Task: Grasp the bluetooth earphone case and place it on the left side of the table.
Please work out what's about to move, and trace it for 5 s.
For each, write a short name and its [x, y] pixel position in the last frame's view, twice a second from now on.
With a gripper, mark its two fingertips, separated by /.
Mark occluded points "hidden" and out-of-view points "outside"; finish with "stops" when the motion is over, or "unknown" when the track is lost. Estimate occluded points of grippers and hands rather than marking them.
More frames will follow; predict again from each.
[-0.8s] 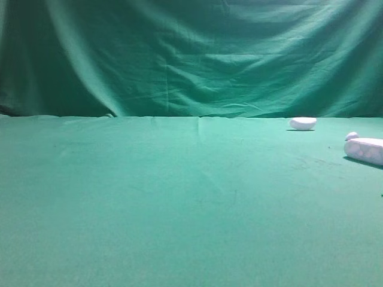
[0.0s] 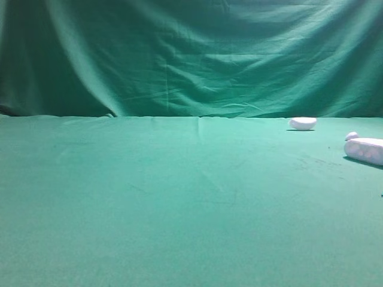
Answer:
large white earphone case: [368, 151] [368, 151] [368, 151] [368, 151] [368, 151] [368, 151] [368, 151] [366, 150] [267, 73] [106, 64] [44, 103]
black gripper: outside outside outside outside outside outside outside [360, 160]/[369, 151] [261, 79]/[286, 80] [95, 70]/[133, 74] [30, 84]/[76, 93]

